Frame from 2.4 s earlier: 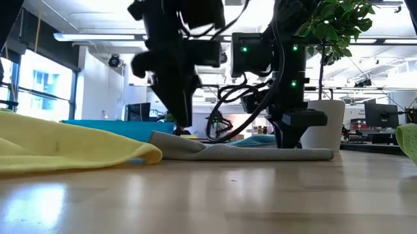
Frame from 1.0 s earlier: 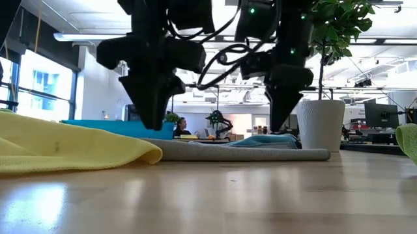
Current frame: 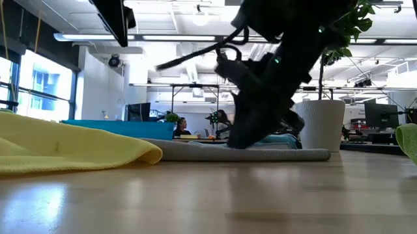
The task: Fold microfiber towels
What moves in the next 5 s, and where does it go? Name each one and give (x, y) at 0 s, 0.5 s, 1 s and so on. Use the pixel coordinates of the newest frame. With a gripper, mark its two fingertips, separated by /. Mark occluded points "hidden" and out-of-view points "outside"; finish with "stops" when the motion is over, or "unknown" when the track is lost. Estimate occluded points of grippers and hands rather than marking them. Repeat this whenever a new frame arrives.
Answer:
gray microfiber towel: (235, 151) (242, 153) (263, 158) (274, 161) (274, 161) (273, 161) (270, 161) (267, 162) (246, 169) (274, 173) (275, 172)
robot's left gripper: (124, 39)/(121, 32) (120, 30)/(118, 21) (111, 27)/(107, 18) (159, 34)/(148, 27) (179, 91)/(161, 91) (214, 129)/(197, 135) (204, 155)/(189, 161) (191, 161)/(176, 164) (179, 164)/(167, 162) (200, 170)/(194, 166) (194, 171)/(173, 171)
robot's right gripper: (230, 148)/(237, 151) (264, 168)/(266, 166) (345, 171)/(336, 166) (296, 106)/(294, 111) (279, 62)/(273, 85) (269, 85)/(262, 102) (267, 113)/(260, 124) (280, 131)/(270, 136) (312, 119)/(292, 133) (353, 177)/(318, 177) (349, 207)/(320, 194)

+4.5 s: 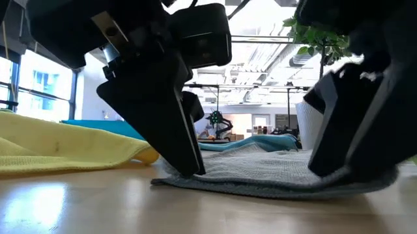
gray microfiber towel: (274, 173) (275, 172) (277, 172) (279, 172) (250, 151) (238, 139) (234, 135) (232, 137) (233, 138) (234, 140) (230, 139)
robot's left gripper: (200, 170)/(194, 166) (194, 171)/(173, 171) (199, 191)/(179, 200) (185, 186)/(184, 186) (128, 103)/(128, 103) (180, 94)/(179, 94) (208, 92)/(208, 92) (211, 101)/(211, 101) (211, 112)/(211, 112) (210, 117)/(210, 117) (206, 119)/(206, 119)
robot's right gripper: (353, 177)/(318, 177) (349, 207)/(320, 194) (341, 205)/(328, 198) (338, 202)/(338, 202) (326, 152)/(326, 152) (307, 146)/(307, 146) (271, 127)/(271, 127) (264, 136)/(264, 136) (261, 135)/(261, 135) (255, 130)/(255, 130) (247, 131)/(247, 129)

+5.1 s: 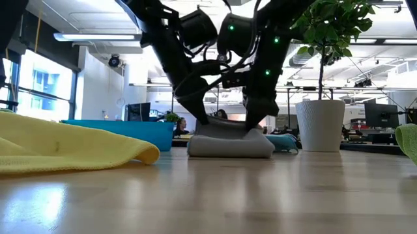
gray microfiber towel: (230, 140) (229, 145) (230, 146) (231, 146) (206, 148) (200, 149) stops
robot's left gripper: (205, 119)/(205, 119) (199, 129)/(200, 131) (196, 111)/(199, 115) (193, 106)/(194, 103) (177, 108)/(177, 104) (173, 106)/(174, 102) (189, 100)/(192, 94) (191, 115)/(199, 110) (159, 128)/(168, 128) (128, 153)/(137, 153) (148, 130)/(159, 124)
robot's right gripper: (247, 130)/(247, 127) (258, 130)/(258, 125) (241, 129)/(245, 128) (265, 157)/(268, 155) (232, 140)/(237, 141) (272, 131)/(276, 130) (286, 142)/(291, 142) (260, 137)/(266, 140) (247, 128)/(253, 133) (280, 146)/(285, 147) (306, 153)/(311, 152)

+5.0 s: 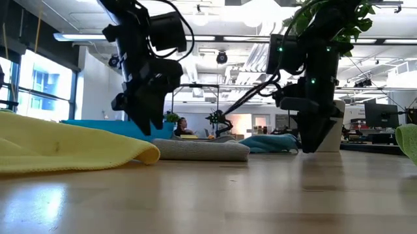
gray microfiber towel: (200, 149) (200, 149) (200, 149) (200, 149) (201, 149) (199, 147) (185, 144) (154, 131) (128, 115) (128, 111) (130, 112)
robot's left gripper: (148, 130)/(159, 124) (156, 129)/(166, 123) (158, 137)/(167, 129) (164, 145)/(177, 135) (169, 151)/(183, 141) (175, 151)/(181, 149) (177, 142)/(177, 142) (135, 112)/(135, 112) (130, 102)/(130, 102) (133, 102)/(133, 102) (134, 95)/(134, 95)
robot's right gripper: (306, 153)/(311, 152) (303, 152)/(308, 152) (303, 152)/(307, 151) (298, 151)/(302, 151) (295, 151)/(300, 150) (294, 150)/(298, 150) (290, 149)/(295, 149) stops

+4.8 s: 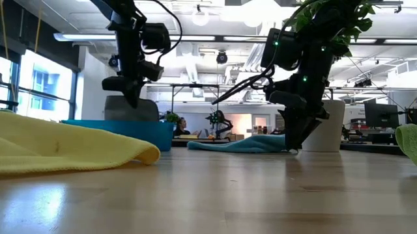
yellow microfiber towel: (64, 147) (64, 147) (64, 147) (64, 147) (64, 147) (64, 147) (66, 151) (69, 156) (72, 161) stops
robot's left gripper: (134, 104)/(133, 104) (131, 94)/(131, 94) (129, 106)/(129, 106) (132, 107)/(130, 108) (133, 89)/(132, 93) (124, 66)/(124, 62) (67, 78)/(61, 71) outside (148, 143)/(149, 141) (215, 70)/(227, 41) (95, 104)/(86, 86)
robot's right gripper: (288, 149)/(293, 149) (288, 149)/(293, 149) (288, 149)/(292, 149) (287, 148)/(292, 149) (287, 148)/(292, 149) (287, 148)/(292, 149) (283, 147)/(287, 147) (274, 144)/(279, 145) (267, 141)/(273, 142) (267, 140)/(272, 142) (250, 130)/(256, 133)

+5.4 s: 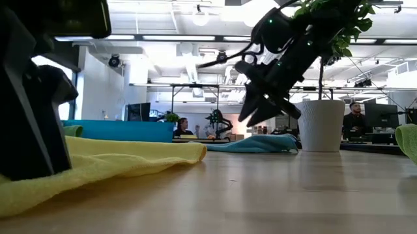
yellow microfiber towel: (73, 162) (75, 165) (76, 167) (73, 167) (70, 168) (71, 167) (106, 170) (149, 170) (191, 170) (208, 170) (208, 170)
robot's left gripper: (67, 170)/(46, 173) (13, 197)/outside (4, 201)/outside outside outside outside (78, 159)/(37, 148) (182, 97)/(176, 67) (144, 127)/(129, 108) (80, 103)/outside (50, 175)/outside
robot's right gripper: (238, 121)/(245, 126) (223, 88)/(220, 94) (216, 128)/(210, 122) (214, 155)/(208, 147) (190, 162)/(186, 154) (202, 167)/(202, 167) (274, 154)/(274, 154) outside (386, 119)/(385, 119) (354, 120)/(354, 121) (351, 120)/(351, 120)

